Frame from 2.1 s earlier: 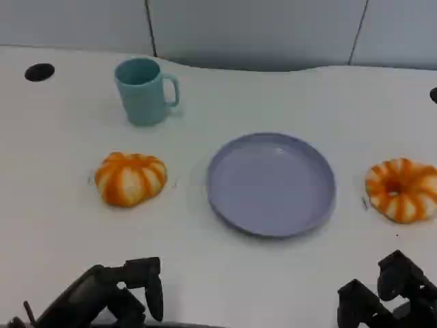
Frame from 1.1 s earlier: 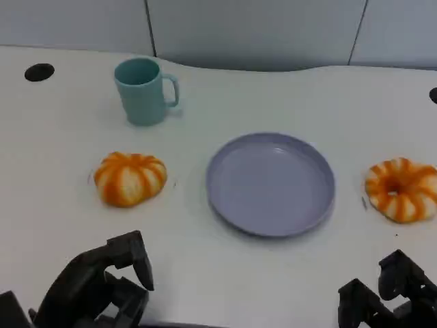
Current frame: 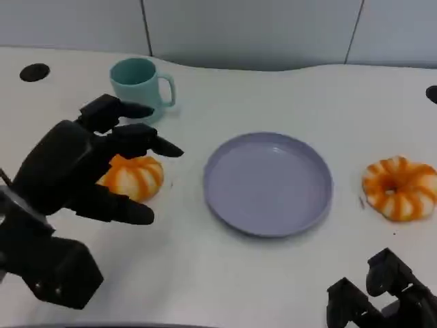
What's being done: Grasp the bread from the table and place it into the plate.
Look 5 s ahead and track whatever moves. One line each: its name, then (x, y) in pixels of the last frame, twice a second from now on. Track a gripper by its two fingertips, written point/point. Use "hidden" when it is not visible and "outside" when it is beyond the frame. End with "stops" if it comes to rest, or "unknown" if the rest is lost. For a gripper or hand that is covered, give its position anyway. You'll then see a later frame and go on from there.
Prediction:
left gripper: (152, 217)/(182, 153) (155, 206)/(179, 143) (137, 210)/(172, 151) (150, 160)/(177, 120) (163, 110)/(181, 88) (155, 113)/(176, 90) (141, 130)/(168, 100) (134, 150)/(162, 116) (128, 169)/(161, 132) (123, 183)/(156, 147) (119, 193)/(153, 159)
right gripper: (335, 327)/(374, 295) (331, 327)/(370, 295) (329, 327)/(369, 297) (330, 321)/(371, 289) (330, 315)/(372, 282) (331, 312)/(373, 279) (332, 310)/(373, 277) (331, 320)/(372, 287) (332, 321)/(374, 288) (334, 320)/(376, 287) (336, 323)/(379, 290)

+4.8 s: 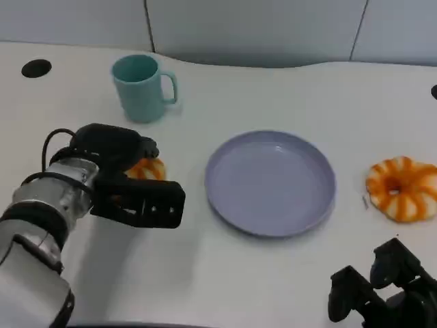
left gripper: (120, 191)/(154, 157) (118, 194)/(153, 162) (119, 195)/(155, 163) (125, 189)/(160, 155) (135, 180)/(168, 143) (151, 140)/(185, 99) (150, 136)/(185, 93) (127, 166)/(156, 126) (109, 188)/(137, 153) (107, 193)/(135, 161) (108, 191)/(137, 161)
right gripper: (335, 320)/(378, 287) (338, 326)/(382, 294) (342, 327)/(389, 300) (342, 324)/(387, 294) (343, 322)/(389, 291) (345, 316)/(391, 285) (344, 315)/(390, 285) (341, 316)/(386, 285) (340, 321)/(383, 289) (343, 327)/(388, 297) (340, 327)/(384, 299)

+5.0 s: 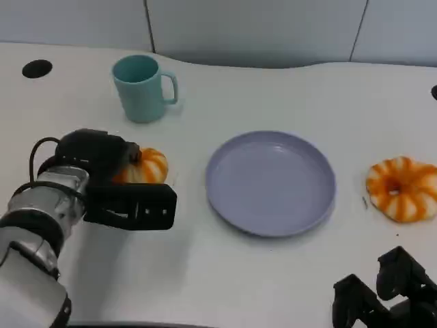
left gripper: (108, 191)/(137, 161) (110, 190)/(138, 157) (113, 187)/(142, 151) (117, 185)/(147, 147) (118, 183)/(148, 143) (119, 181)/(147, 138) (118, 180)/(146, 136) (115, 183)/(143, 143) (111, 186)/(141, 150) (109, 189)/(139, 156) (108, 193)/(137, 161)

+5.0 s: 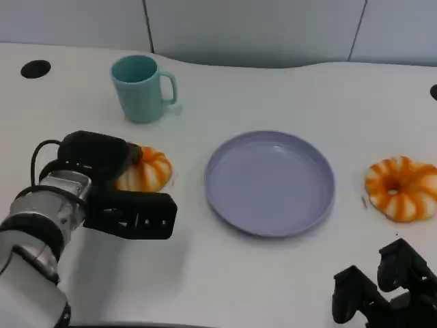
orange striped bread: (139, 169) (141, 170) (143, 170) (144, 169) (145, 169) (148, 166) (151, 167) (159, 160) (163, 154) (159, 152) (157, 150)
left gripper: (108, 193)/(137, 161) (110, 193)/(140, 160) (113, 191)/(143, 157) (116, 188)/(146, 151) (119, 185)/(150, 144) (129, 175)/(157, 124) (143, 174)/(166, 141) (161, 163)/(174, 139) (167, 156)/(177, 135) (154, 163)/(175, 140) (147, 167)/(174, 139)

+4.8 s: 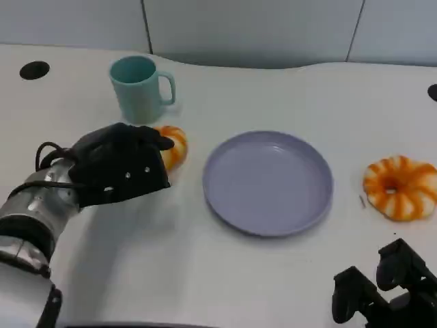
left gripper: (146, 167)/(173, 143) (149, 168)/(174, 131) (152, 170)/(174, 119) (152, 174)/(171, 116) (148, 181)/(166, 125) (145, 185)/(162, 133) (139, 190)/(157, 142) (135, 191)/(155, 147) (136, 187)/(157, 145) (136, 181)/(163, 140) (137, 177)/(167, 134)

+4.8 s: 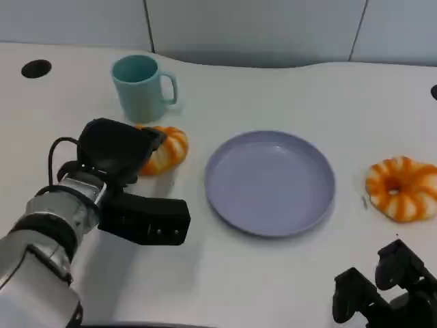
left gripper: (136, 180)/(165, 138) (139, 172)/(169, 128) (143, 165)/(174, 118) (148, 156)/(181, 105) (158, 140)/(195, 85) (160, 137)/(198, 81) (166, 137)/(204, 81) (192, 138)/(234, 80) stops
right gripper: (339, 322)/(382, 289) (339, 315)/(382, 283) (339, 309)/(381, 277) (338, 303)/(380, 272) (338, 299)/(379, 267) (337, 299)/(378, 266) (338, 298)/(379, 265) (339, 294)/(380, 262) stops

